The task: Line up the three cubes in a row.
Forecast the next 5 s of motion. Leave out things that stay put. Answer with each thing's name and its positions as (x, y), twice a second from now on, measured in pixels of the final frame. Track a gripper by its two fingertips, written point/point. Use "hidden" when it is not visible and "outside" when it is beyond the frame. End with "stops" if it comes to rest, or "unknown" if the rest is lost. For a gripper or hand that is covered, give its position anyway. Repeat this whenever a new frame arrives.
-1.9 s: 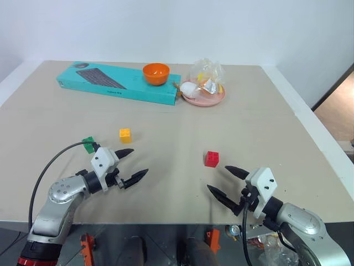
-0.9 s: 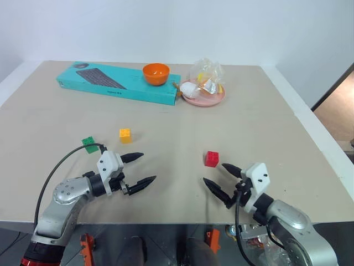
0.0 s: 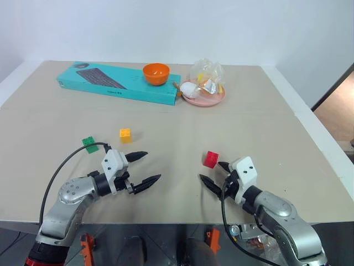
red cube: (211, 160) (210, 159) (210, 159) (210, 158) (191, 150) (179, 154) (174, 160) stops
left gripper: (148, 152)/(161, 175) (151, 159)/(163, 183) (152, 160)/(163, 184) (152, 160)/(163, 185) (146, 159)/(158, 183) (139, 156)/(153, 179) (138, 155)/(152, 178) (129, 153)/(145, 171) (107, 148)/(126, 157) (85, 143)/(107, 142) (77, 142)/(100, 138)
right gripper: (217, 162)/(199, 174) (218, 154)/(203, 170) (213, 150)/(203, 166) (211, 149)/(203, 160) (189, 140)/(185, 152) (176, 145)/(174, 158) (170, 151)/(169, 165) (171, 146)/(168, 166) (175, 136)/(170, 157) (180, 126)/(171, 149) (180, 124)/(170, 146)

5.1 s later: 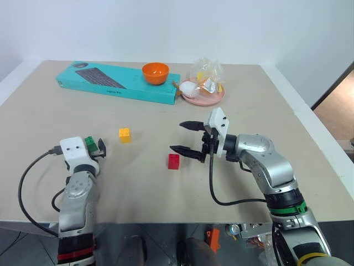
green cube: (90, 145) (88, 144) (100, 143) (121, 151) (138, 156) (148, 160) stops
left gripper: (77, 142)/(100, 138) (81, 142)/(92, 140) (93, 140)/(106, 141) (118, 146)/(126, 151) (138, 150)/(142, 159) (149, 153)/(150, 166) (139, 149)/(145, 167) (123, 141)/(136, 162) (107, 135)/(129, 139) (108, 132)/(131, 134) (112, 132)/(131, 134)
right gripper: (179, 124)/(169, 146) (166, 131)/(161, 157) (166, 131)/(161, 157) (171, 133)/(166, 159) (177, 135)/(171, 161) (181, 136)/(175, 162) (182, 136)/(176, 162) (183, 137)/(178, 163) (184, 138)/(179, 164) (185, 130)/(178, 154) (185, 124)/(176, 148)

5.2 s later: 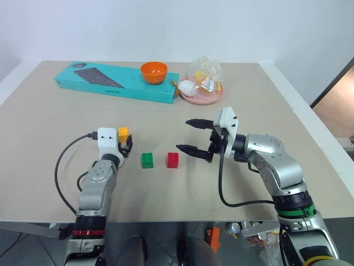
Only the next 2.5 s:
yellow cube: (123, 135) (120, 139) (118, 147) (121, 159) (123, 163) (122, 163)
left gripper: (113, 132)/(131, 134) (115, 138)/(125, 142) (113, 145)/(122, 153) (119, 155)/(125, 165) (122, 158)/(126, 170) (119, 150)/(123, 171)
right gripper: (185, 122)/(176, 146) (185, 122)/(176, 146) (184, 122)/(176, 146) (186, 124)/(177, 148) (187, 127)/(179, 150) (187, 129)/(179, 153)

